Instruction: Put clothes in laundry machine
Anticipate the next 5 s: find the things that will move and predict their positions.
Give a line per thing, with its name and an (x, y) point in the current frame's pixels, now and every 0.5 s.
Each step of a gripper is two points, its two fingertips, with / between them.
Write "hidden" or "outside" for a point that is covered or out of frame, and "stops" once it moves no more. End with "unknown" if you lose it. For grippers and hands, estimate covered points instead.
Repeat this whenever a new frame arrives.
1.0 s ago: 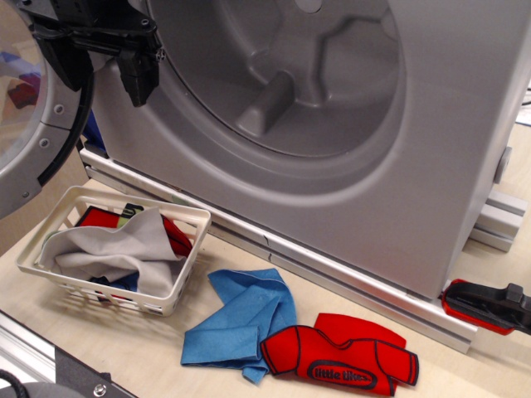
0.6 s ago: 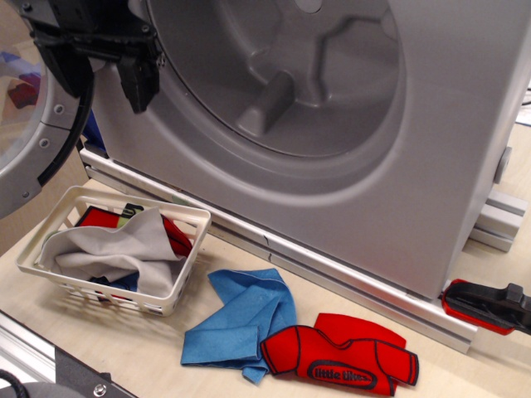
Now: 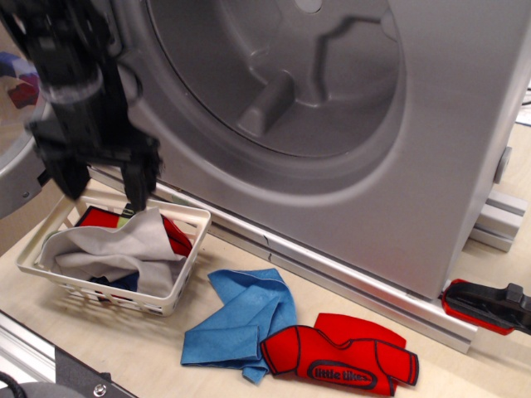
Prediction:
light grey cloth: (116, 253) (116, 253) (116, 255) (120, 259) (120, 251) (124, 191) (127, 132) (173, 100) (246, 87) (268, 80) (272, 85)
small green garment: (109, 239) (109, 239) hidden hidden hidden hidden (118, 124) (162, 116) (235, 101) (254, 100) (258, 105)
black robot gripper: (73, 198)/(139, 210) (104, 247)/(152, 269) (107, 273)/(152, 294) (115, 278)/(150, 293) (124, 278)/(138, 284) (120, 209)/(133, 214) (116, 140)/(127, 145) (161, 104)/(172, 108) (238, 90)/(249, 94) (250, 84)/(271, 91) (232, 87)/(271, 101)

